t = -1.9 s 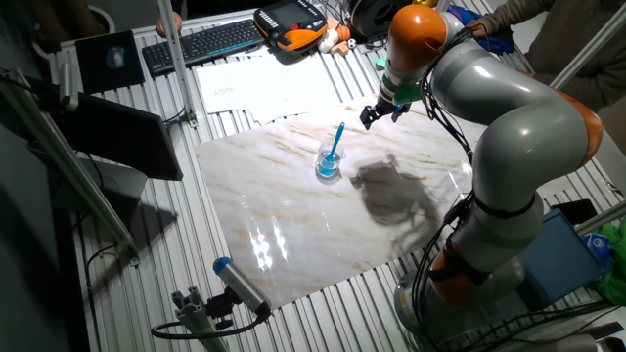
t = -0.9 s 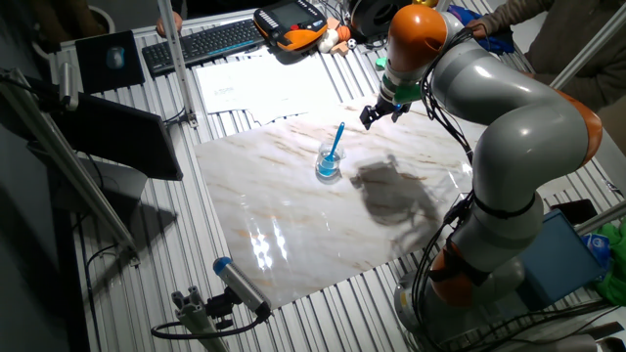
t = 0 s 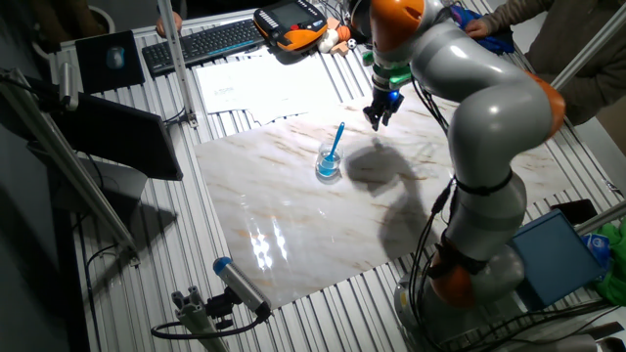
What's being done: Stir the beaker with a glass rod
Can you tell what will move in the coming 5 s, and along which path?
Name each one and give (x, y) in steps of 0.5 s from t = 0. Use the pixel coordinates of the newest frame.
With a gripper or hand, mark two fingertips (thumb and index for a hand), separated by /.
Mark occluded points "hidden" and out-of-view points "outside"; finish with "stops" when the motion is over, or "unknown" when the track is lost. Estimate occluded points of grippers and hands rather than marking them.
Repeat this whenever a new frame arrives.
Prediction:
middle hand: (471, 36)/(466, 32) (471, 36)/(465, 32) (471, 36)/(465, 32) (473, 36)/(467, 32) (479, 32)/(473, 28) (482, 30)/(477, 26) (469, 36)/(465, 32) (469, 35)/(465, 31) (470, 37)/(465, 34) stops
hand on the right: outside outside outside outside outside outside (362, 80)/(357, 87) (448, 44)/(443, 49) (548, 80)/(547, 90) (570, 123)/(569, 135) (540, 140)/(537, 152)
gripper: (374, 129)/(383, 125) (378, 127)/(378, 127) (378, 127)/(378, 127) (378, 127)/(378, 127) (378, 127)/(378, 127) (374, 126)/(376, 126) (351, 117)/(359, 116) (339, 118)/(347, 118) (335, 121)/(343, 120) (334, 124)/(343, 123) (336, 127)/(344, 126)

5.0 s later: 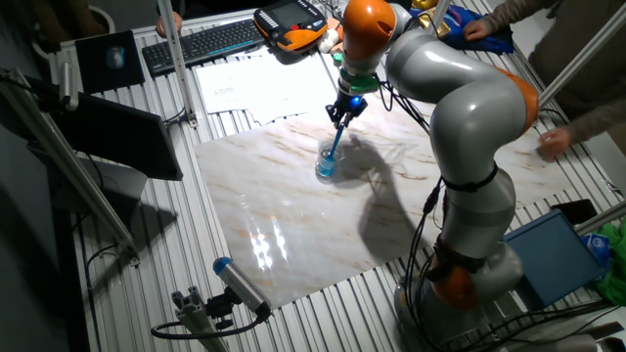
hand on the right: (540, 140)/(537, 152) (529, 148)/(528, 154) (529, 148)/(528, 154) (529, 148)/(528, 154) (529, 148)/(528, 154) (529, 148)/(528, 154) (529, 148)/(528, 154) (529, 148)/(528, 154) (529, 148)/(528, 154) (529, 148)/(528, 154) outside

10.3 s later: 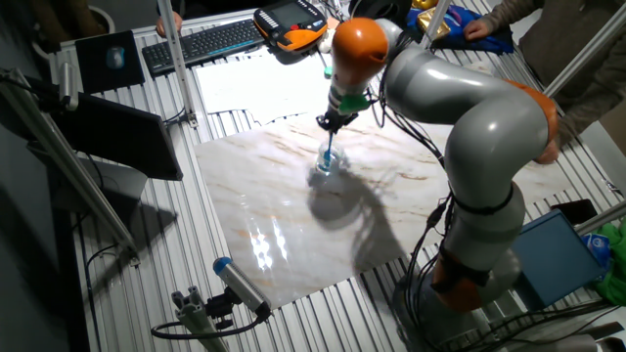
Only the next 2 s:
hand on the left: (178, 29)/(162, 36) (178, 29)/(162, 36) (178, 29)/(162, 36) (178, 29)/(162, 36) (194, 18)/(183, 31)

